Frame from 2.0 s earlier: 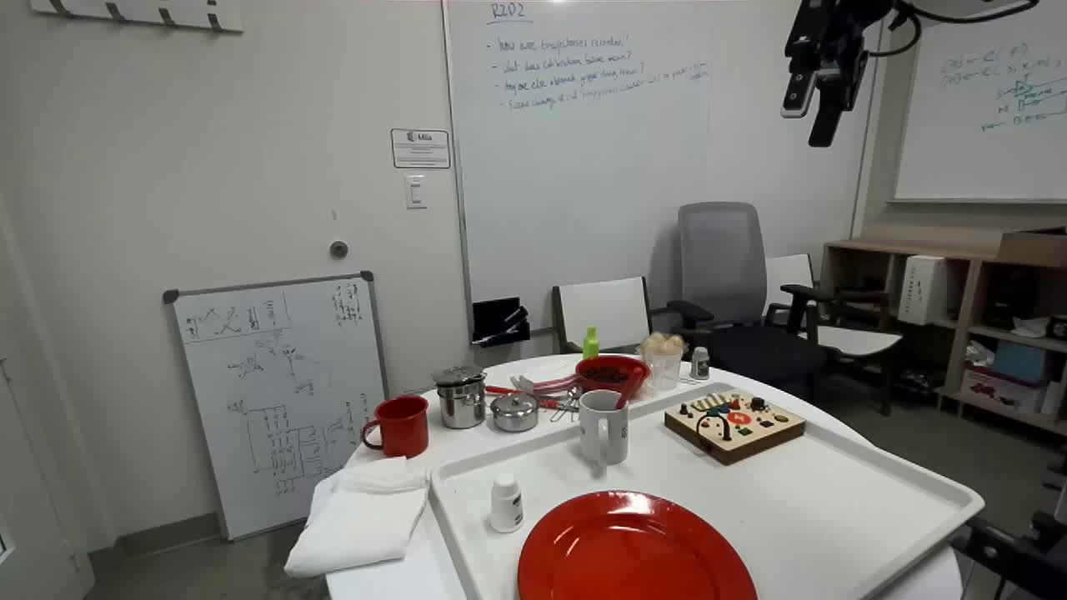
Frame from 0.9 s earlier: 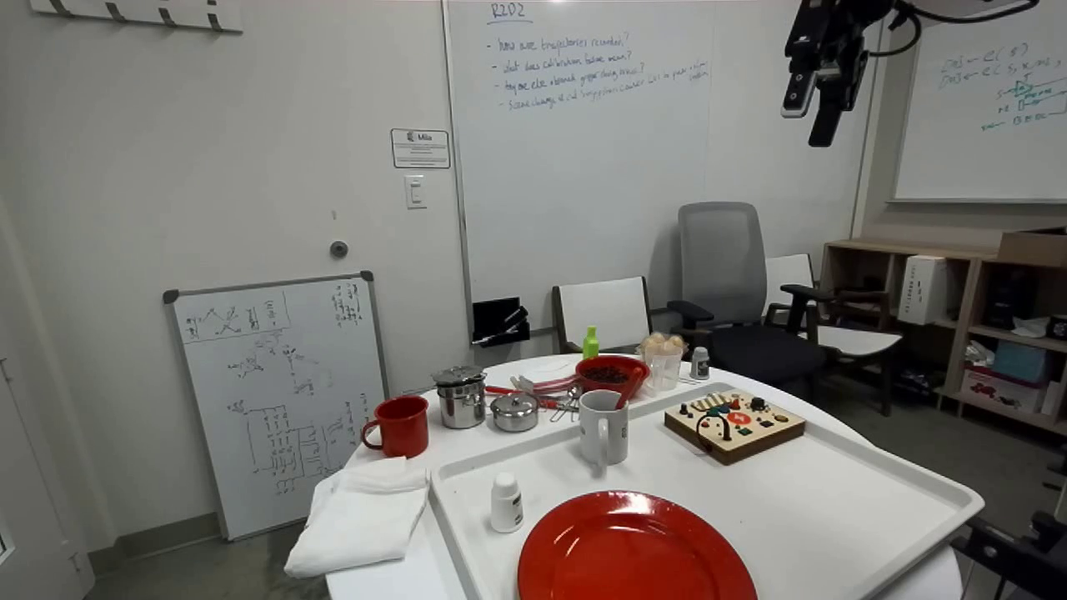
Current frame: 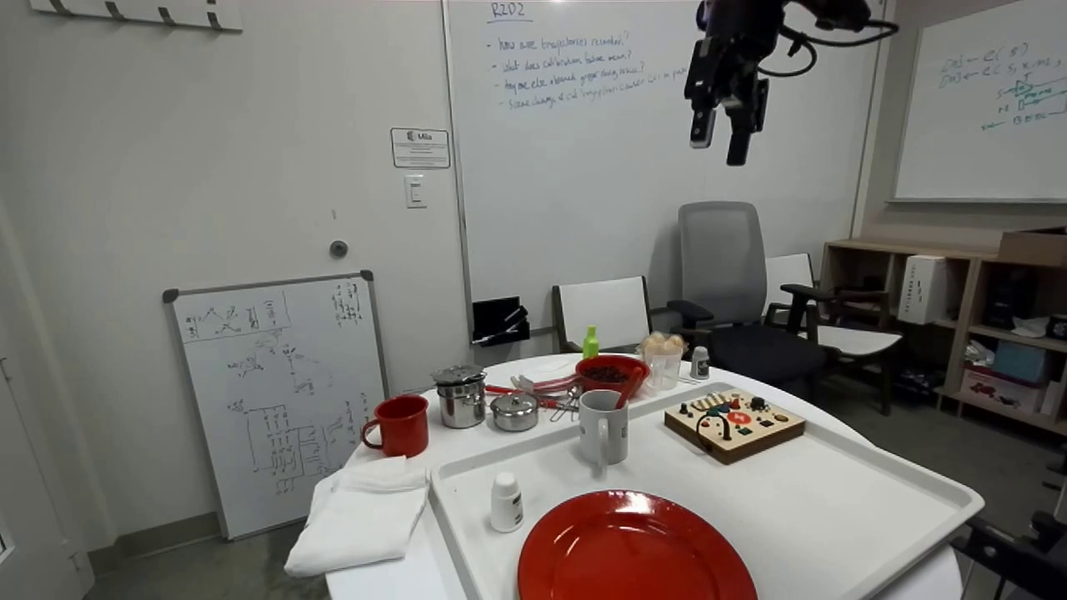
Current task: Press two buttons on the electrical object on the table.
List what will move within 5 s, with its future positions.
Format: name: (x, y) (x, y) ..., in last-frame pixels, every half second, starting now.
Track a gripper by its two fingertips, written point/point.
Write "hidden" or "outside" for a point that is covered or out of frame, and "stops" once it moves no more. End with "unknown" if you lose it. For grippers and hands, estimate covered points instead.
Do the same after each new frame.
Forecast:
gripper: (735, 167)/(701, 152) (738, 212)/(692, 202) (737, 211)/(691, 202) (793, 258)/(741, 249) (820, 326)/(770, 315) (791, 338)/(768, 332) (774, 336)/(773, 335) (777, 356)/(776, 356) (790, 379)/(789, 379) (790, 384)/(789, 383) (791, 402)/(790, 402)

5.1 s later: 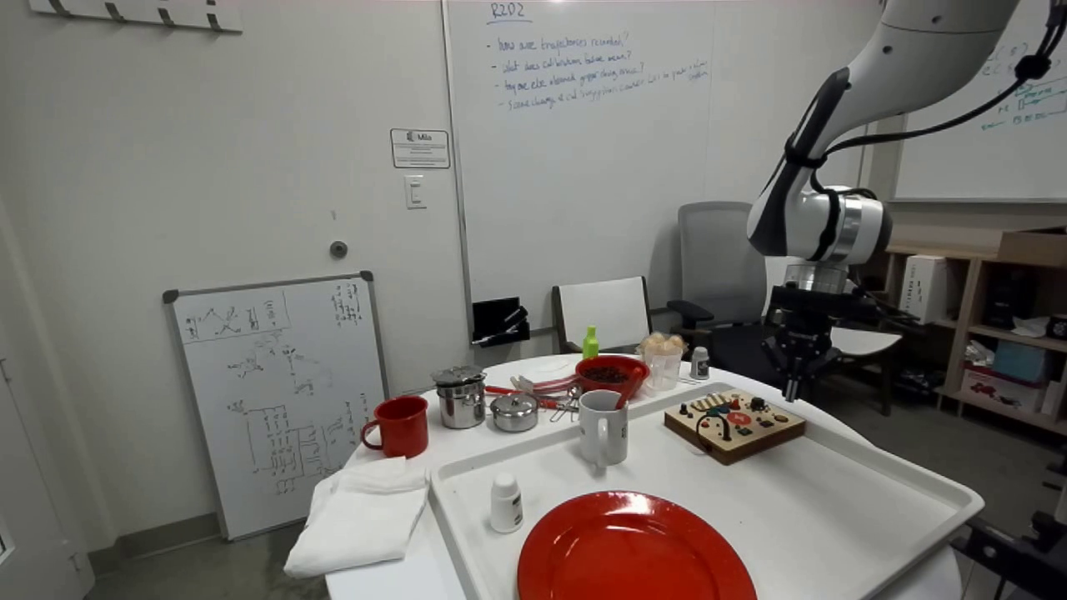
gripper: (791, 403)/(790, 402) (786, 403)/(786, 403) (787, 409)/(787, 409) (788, 411)/(787, 411) (789, 414)/(788, 414) (787, 416)/(786, 416) (785, 417)/(785, 417) (785, 418)/(784, 418) stops

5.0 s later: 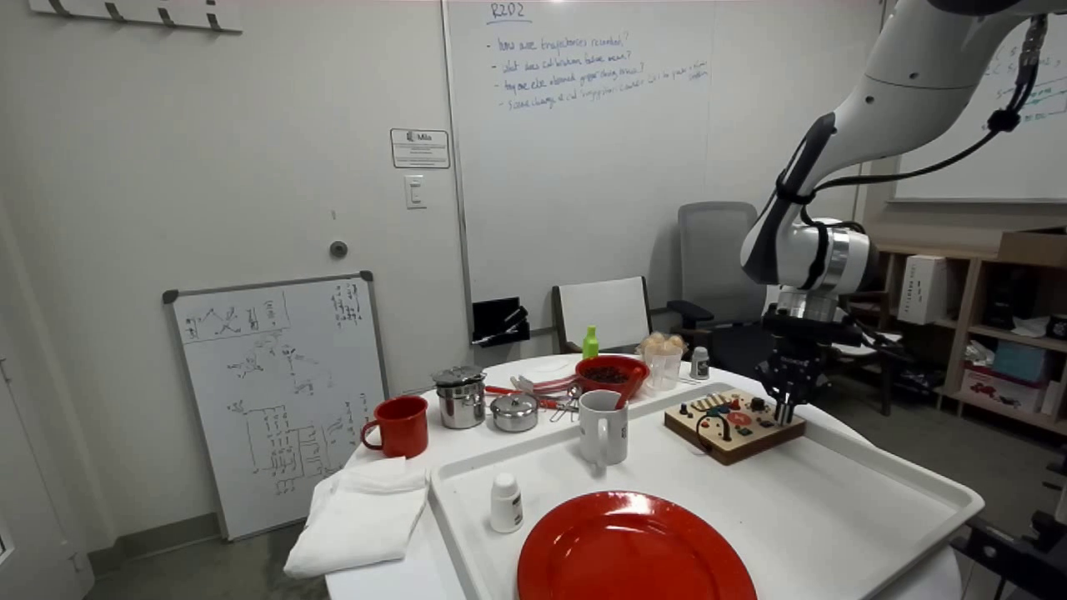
gripper: (784, 426)/(783, 426) (773, 403)/(773, 403) (754, 381)/(753, 381) (728, 370)/(728, 370) (725, 369)/(724, 369) (713, 376)/(713, 376) (705, 389)/(704, 389) (703, 397)/(703, 397) (706, 405)/(705, 405) (706, 410)/(705, 410) (705, 415)/(704, 415)

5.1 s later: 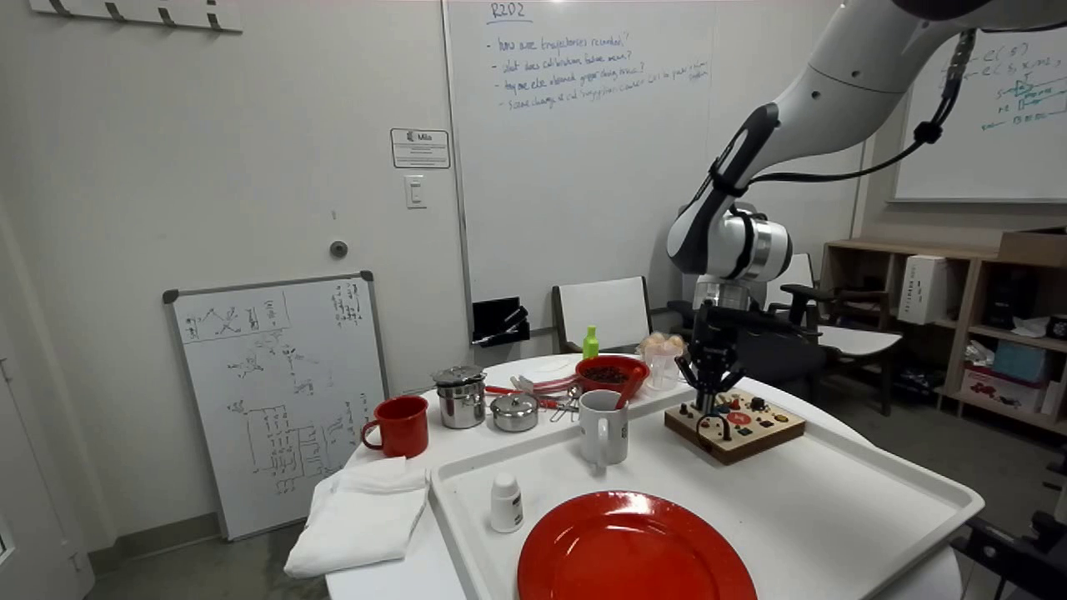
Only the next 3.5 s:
gripper: (705, 416)/(705, 416) (707, 420)/(706, 419) (706, 422)/(706, 422) (705, 424)/(704, 424) (705, 425)/(704, 424) (707, 426)/(706, 426) (705, 422)/(705, 422) (704, 384)/(703, 384)

